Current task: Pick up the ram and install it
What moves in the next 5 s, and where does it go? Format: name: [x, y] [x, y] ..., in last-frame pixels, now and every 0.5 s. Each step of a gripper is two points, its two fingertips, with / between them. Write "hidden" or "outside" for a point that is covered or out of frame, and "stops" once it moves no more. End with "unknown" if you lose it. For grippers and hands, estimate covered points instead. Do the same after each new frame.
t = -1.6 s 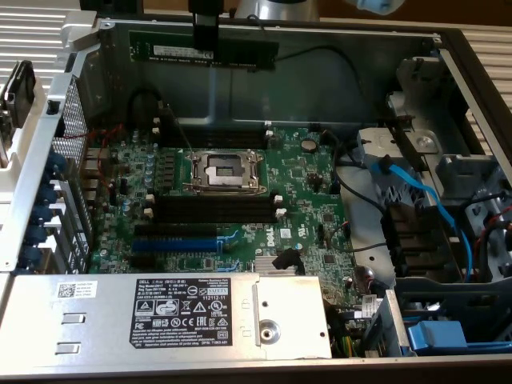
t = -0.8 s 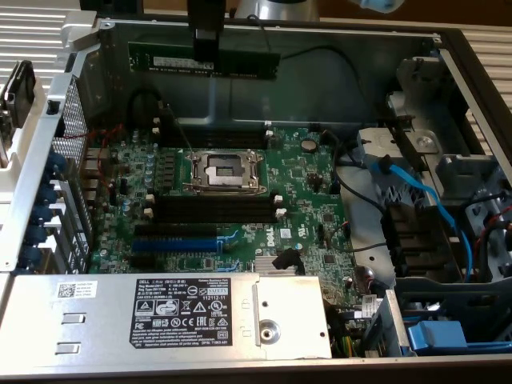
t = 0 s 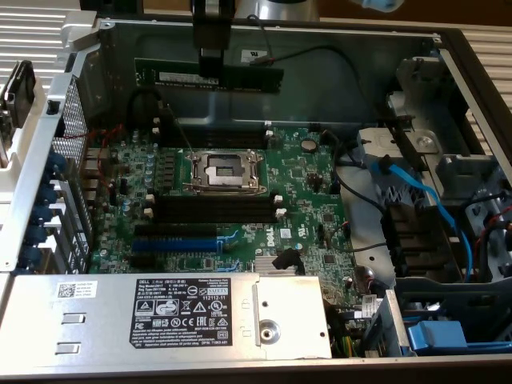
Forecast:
green RAM stick: [209, 76] [212, 80] [216, 85] [217, 87] [217, 88] [217, 90] [217, 95] [217, 101] [217, 112] [218, 123] [219, 131]
gripper: [211, 73]/[211, 74] [217, 80]/[217, 82] [218, 81]/[218, 83] [218, 82]/[218, 84] [218, 83]/[218, 85] [218, 85]/[218, 87] [218, 90]/[218, 92] [218, 97]/[218, 98] [218, 106]/[218, 108] [218, 120]/[218, 122] [219, 126]/[219, 128]

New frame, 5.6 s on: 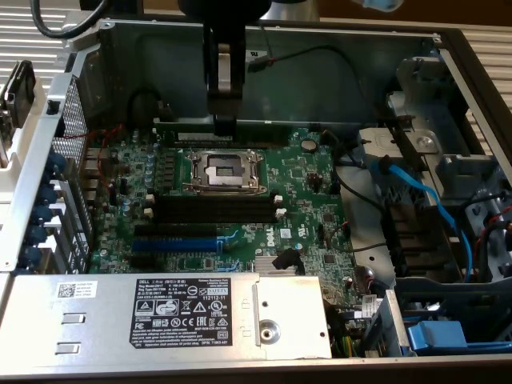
green RAM stick: [222, 134] [222, 136] [222, 139] [221, 141] [221, 143] [220, 145] [220, 146] [219, 148] [218, 150] [218, 154] [218, 159]
gripper: [224, 129]/[224, 131] [223, 134]/[223, 136] [222, 137]/[222, 139] [222, 139]/[222, 141] [222, 140]/[222, 142] [221, 141]/[221, 143] [220, 143]/[220, 145] [219, 145]/[218, 147] [218, 146]/[218, 148] [218, 150]/[218, 152] [218, 156]/[218, 158]

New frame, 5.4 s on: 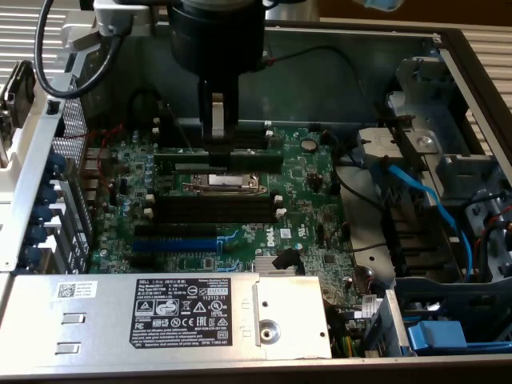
green RAM stick: [218, 163] [218, 167] [218, 171] [218, 174] [217, 177] [217, 180] [217, 182] [216, 183] [216, 185] stops
gripper: [219, 160]/[219, 162] [219, 164]/[219, 166] [219, 168]/[219, 170] [219, 174]/[219, 175] [220, 176]/[220, 178] [218, 177]/[218, 179] [216, 178]/[216, 180] [216, 176]/[216, 178] [216, 178]/[216, 179] [216, 182]/[216, 184] [216, 186]/[216, 188]

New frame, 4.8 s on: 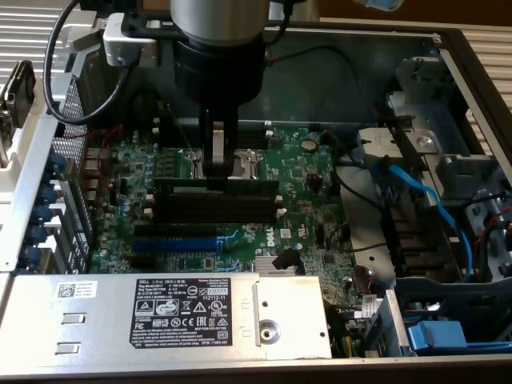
green RAM stick: [216, 187] [217, 189] [218, 191] [219, 193] [219, 194] stops
gripper: [216, 185]/[216, 186] [217, 188]/[217, 190] [219, 189]/[219, 191] [219, 191]/[219, 192] [219, 192]/[219, 193] stops

